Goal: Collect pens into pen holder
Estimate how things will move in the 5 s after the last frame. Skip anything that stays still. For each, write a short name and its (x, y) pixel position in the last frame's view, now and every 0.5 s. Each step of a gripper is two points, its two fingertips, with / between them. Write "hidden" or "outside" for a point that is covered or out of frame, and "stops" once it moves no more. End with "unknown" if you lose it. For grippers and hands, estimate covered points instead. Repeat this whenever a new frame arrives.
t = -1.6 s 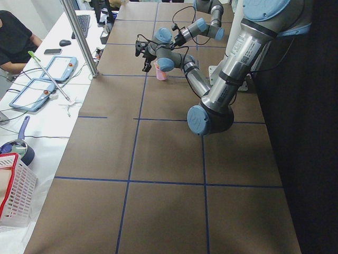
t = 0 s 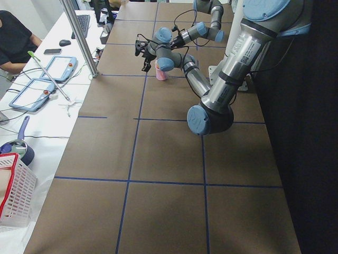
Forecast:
robot's left gripper: (143, 71)/(143, 58) (142, 78)/(144, 66) (138, 96)/(142, 85) (131, 113)/(138, 100) (124, 128)/(133, 114) (130, 149)/(138, 133) (144, 163)/(149, 145) (153, 169)/(158, 151) (157, 172)/(161, 153) (160, 181)/(163, 161) (158, 176)/(161, 156)
robot's right gripper: (159, 54)/(160, 52) (151, 47)/(153, 45) (143, 40)/(145, 37) (141, 27)/(143, 23) (149, 15)/(149, 10) (158, 6)/(156, 2) (168, 3)/outside (172, 4)/outside (175, 2)/outside stops

